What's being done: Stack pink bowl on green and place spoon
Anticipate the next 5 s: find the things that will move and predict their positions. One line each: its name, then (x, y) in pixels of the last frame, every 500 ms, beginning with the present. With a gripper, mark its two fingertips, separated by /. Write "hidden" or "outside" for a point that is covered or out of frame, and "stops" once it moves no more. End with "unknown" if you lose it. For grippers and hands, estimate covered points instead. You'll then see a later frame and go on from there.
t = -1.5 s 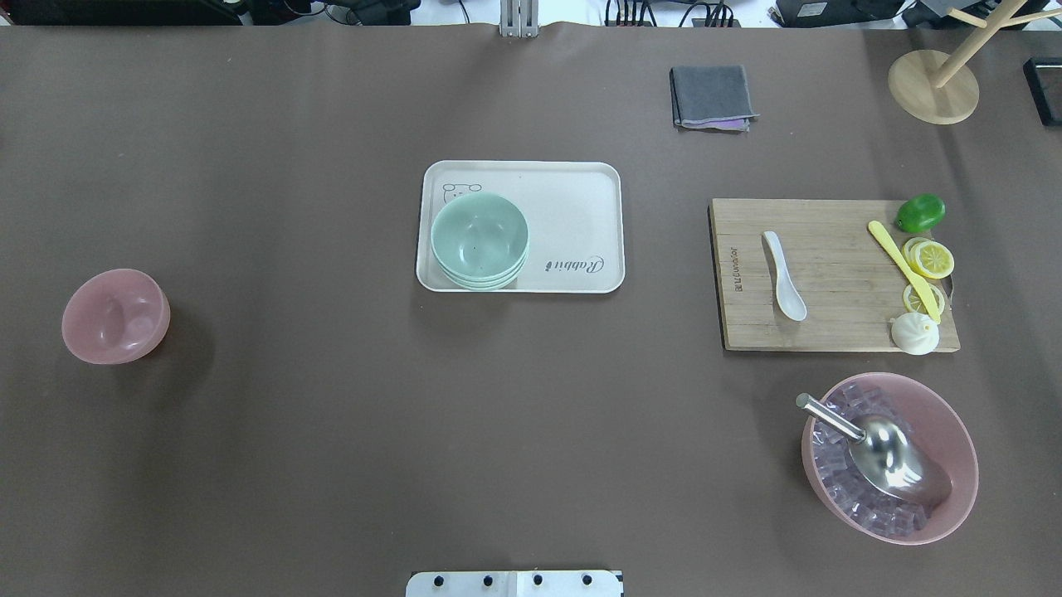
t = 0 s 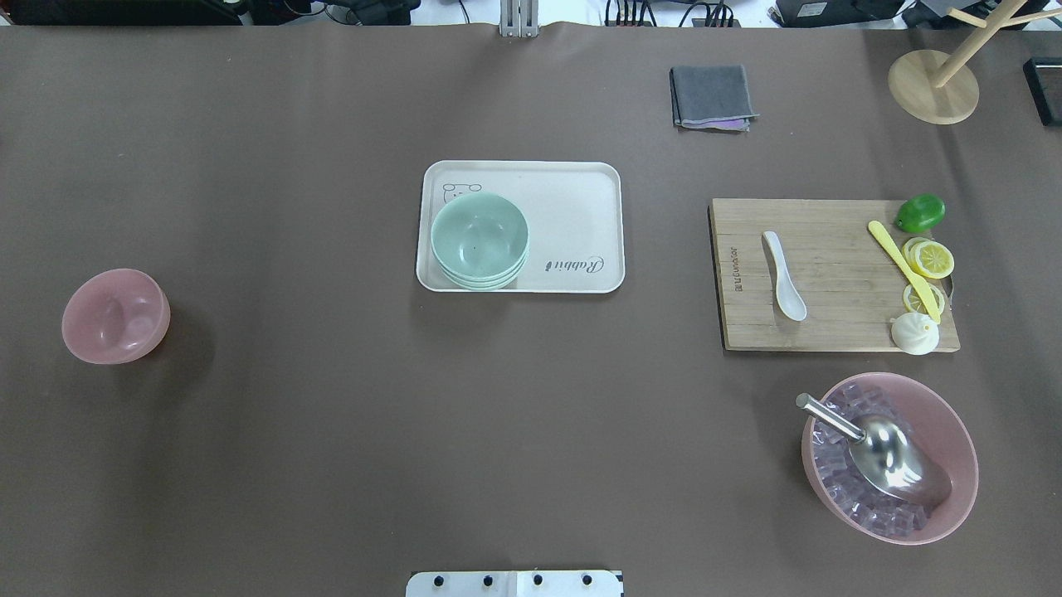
robot's left gripper: outside outside outside outside outside outside (38, 217)/(102, 212) (11, 280)/(71, 276) (23, 298)/(78, 296) (56, 308)/(86, 308) (76, 316)/(83, 316)

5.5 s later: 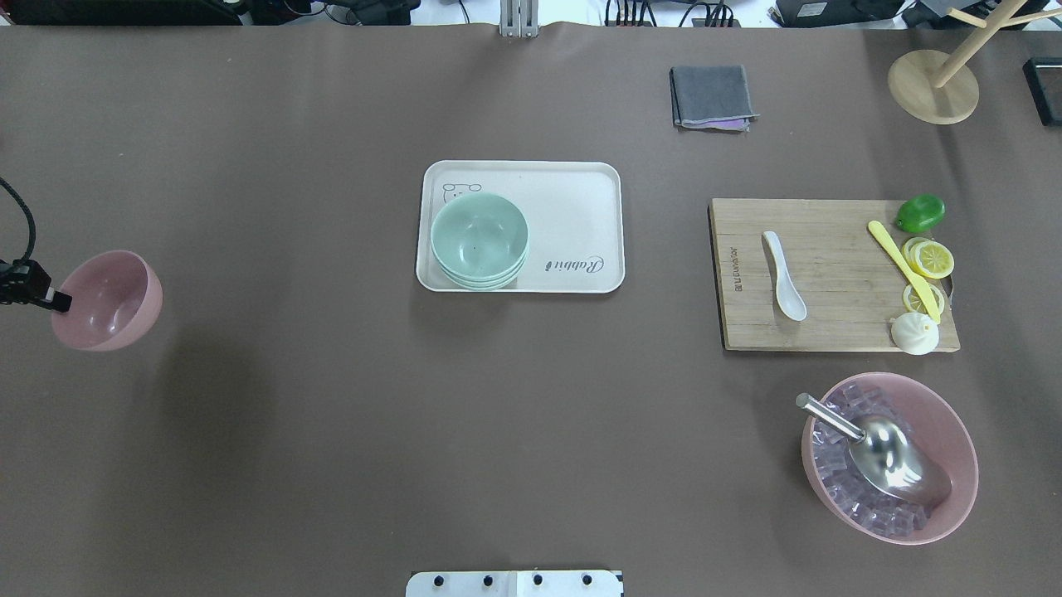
small pink bowl: (106, 300) (126, 253) (135, 233) (139, 224) (143, 215) (149, 205) (183, 180) (217, 155) (330, 168) (457, 207) (480, 223)
white ceramic spoon: (785, 279) (785, 279) (785, 279) (785, 279) (785, 279) (785, 278) (797, 260) (809, 242) (820, 216) (824, 196) (823, 193)
robot's left gripper: (66, 302)/(68, 302) (83, 259)/(85, 259) (91, 238)/(93, 237) (100, 217)/(102, 216) (101, 216)/(103, 216) (102, 216)/(103, 215) (102, 215)/(104, 215) (129, 193)/(130, 193) (295, 180)/(297, 179) (422, 225)/(424, 224) (436, 238)/(438, 238)
robot's right gripper: outside (981, 127)/(1049, 132) (829, 195)/(891, 194) (774, 252)/(831, 249) (748, 264)/(800, 259) (748, 265)/(794, 261) (764, 266)/(786, 264) (785, 236)/(795, 235) (805, 194)/(815, 194) (806, 179)/(816, 179) (806, 177)/(816, 178)

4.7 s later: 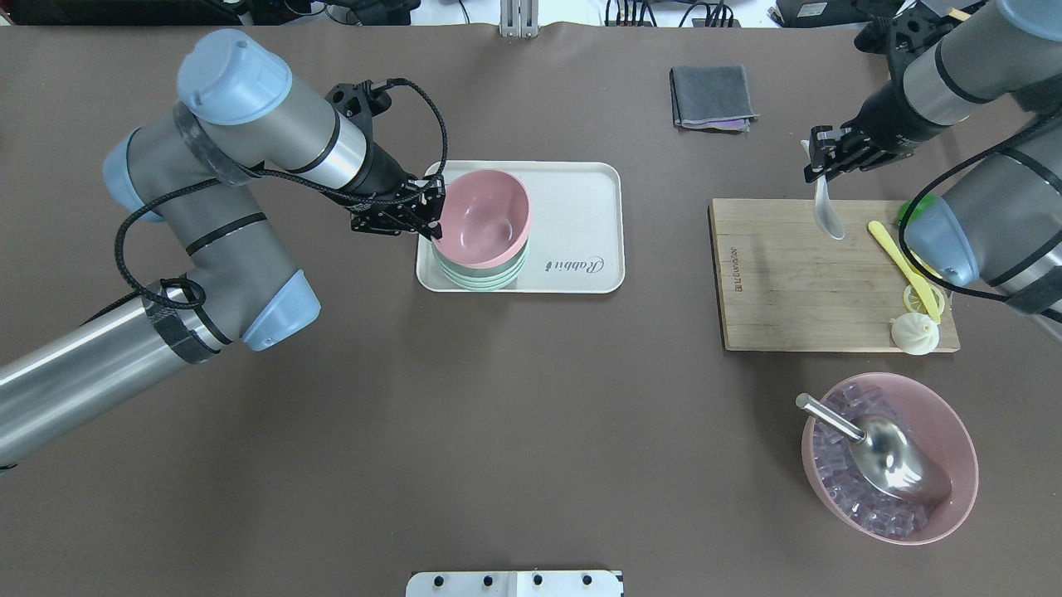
white ceramic spoon: (823, 194) (823, 193) (823, 192) (812, 185) (710, 187) (584, 196) (515, 203) (483, 201) (476, 207) stops
robot's left gripper: (433, 232)/(435, 232) (435, 239)/(436, 238) (433, 238)/(436, 237) (405, 230)/(453, 214) (311, 179)/(366, 153) (119, 178)/(176, 163) (43, 191)/(103, 182) (41, 193)/(101, 184) (41, 195)/(101, 186) (30, 186)/(90, 177) outside
robot's right gripper: (806, 178)/(816, 178) (805, 177)/(815, 177) (804, 176)/(815, 176) (800, 173)/(810, 173) (723, 140)/(734, 143) (569, 174)/(580, 177) (508, 175)/(519, 178) (479, 177)/(490, 180) (462, 173)/(495, 183) (466, 160)/(529, 178) (664, 150)/(736, 148)

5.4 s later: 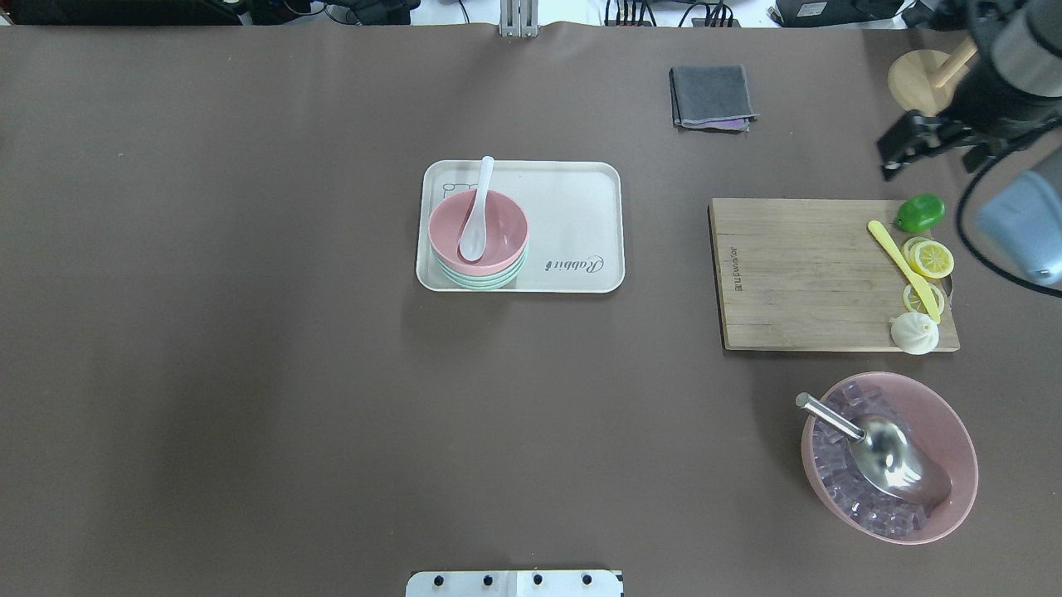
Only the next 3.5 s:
robot's right gripper: (887, 177)/(962, 168) outside outside outside outside stops

